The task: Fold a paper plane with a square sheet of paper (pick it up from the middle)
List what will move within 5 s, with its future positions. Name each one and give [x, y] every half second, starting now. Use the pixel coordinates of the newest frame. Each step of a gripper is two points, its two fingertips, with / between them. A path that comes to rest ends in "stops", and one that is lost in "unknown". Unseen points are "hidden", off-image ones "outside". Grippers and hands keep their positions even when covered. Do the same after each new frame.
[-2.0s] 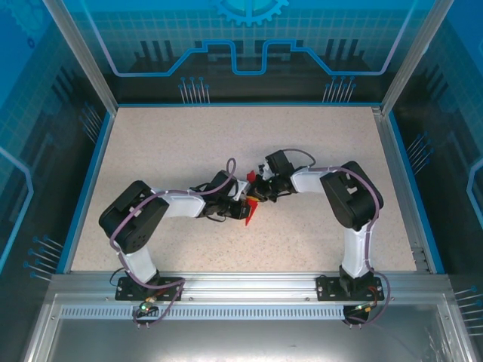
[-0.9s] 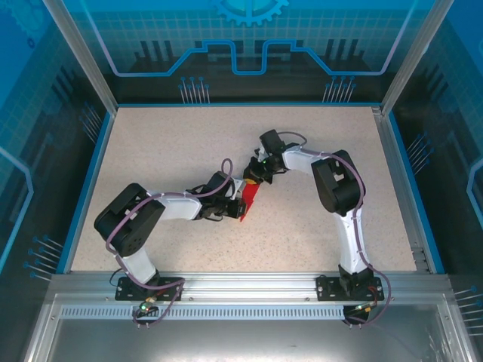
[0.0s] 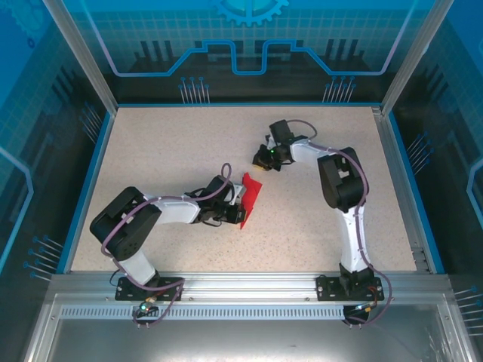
robot's right gripper: [254, 165]/[255, 165] [245, 188]/[246, 189] [240, 189]/[242, 190] [239, 183]/[240, 184] [253, 163]/[256, 164] [264, 181]/[270, 183] [271, 198]/[281, 201] [274, 206]/[285, 209] [274, 208]/[285, 212] [274, 209]/[286, 213] [268, 209]/[279, 214]

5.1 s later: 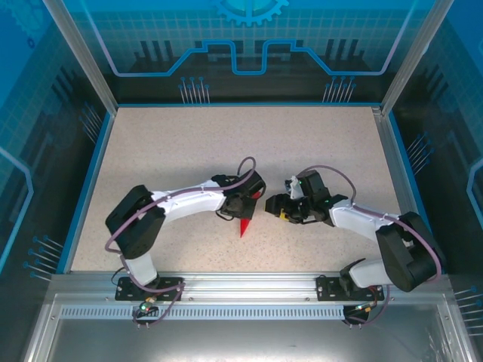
red folded paper plane: [249, 204] [249, 199] [249, 194] [251, 191] [254, 189] [254, 190] [254, 191] [254, 190] [250, 193] [253, 190] [258, 192]
robot's left gripper: [242, 212]/[242, 212] [245, 206]/[245, 206] [243, 198]/[243, 198] [243, 198]/[243, 198] [246, 196]/[246, 196] [246, 198]/[246, 197] [247, 199]/[247, 199] [248, 198]/[248, 198] [246, 200]/[246, 200] [247, 196]/[247, 196] [248, 196]/[248, 196]
robot's right gripper: [265, 209]/[276, 214] [253, 203]/[262, 211] [251, 198]/[259, 210] [255, 196]/[263, 207] [254, 195]/[263, 207] [253, 194]/[260, 206] [251, 193]/[258, 205] [249, 195]/[254, 203] [248, 198]/[253, 203] [251, 203]/[256, 207] [252, 203]/[254, 205]

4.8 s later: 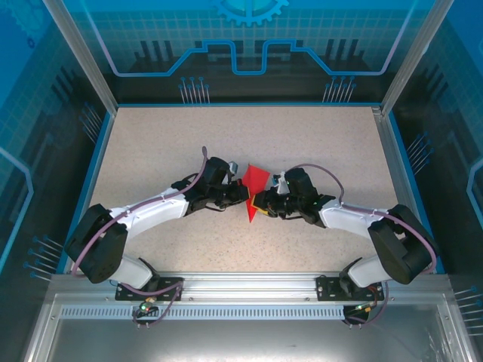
red folded paper plane: [255, 189] [262, 196] [268, 204] [269, 206] [267, 206] [262, 207] [250, 210] [244, 214] [241, 215] stops
robot's left gripper: [248, 196]/[248, 196] [246, 197]/[249, 196] [233, 199]/[243, 196] [225, 199]/[236, 196] [230, 194]/[240, 191] [243, 180]/[253, 178] [253, 192]/[257, 192] [251, 206]/[255, 206] [249, 210]/[253, 210] [249, 210]/[252, 210] [240, 197]/[249, 198]
robot's right gripper: [252, 203]/[255, 206] [255, 204]/[256, 204] [274, 214]/[274, 214] [274, 220]/[275, 220] [274, 219]/[277, 218] [272, 219]/[273, 219] [263, 220]/[263, 220] [261, 221]/[261, 221] [263, 218]/[263, 218] [258, 219]/[258, 219] [256, 220]/[256, 220]

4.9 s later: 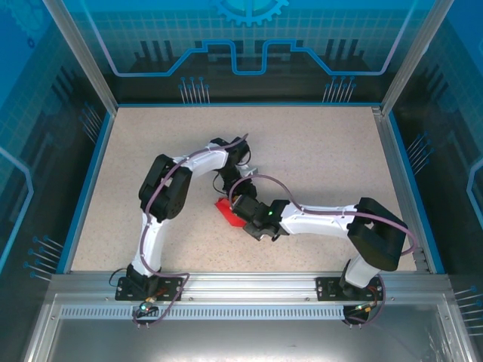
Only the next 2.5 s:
red folded paper plane: [238, 214] [249, 208] [260, 202] stops
robot's left gripper: [244, 203]/[251, 204] [217, 164]/[233, 165] [208, 186]/[227, 186] [207, 188]/[226, 189] [177, 185]/[203, 185] [157, 179]/[183, 177]
robot's right gripper: [257, 220]/[257, 220] [264, 217]/[264, 217] [263, 213]/[266, 212] [258, 210]/[271, 208] [284, 183]/[307, 178] [319, 177]/[345, 177]

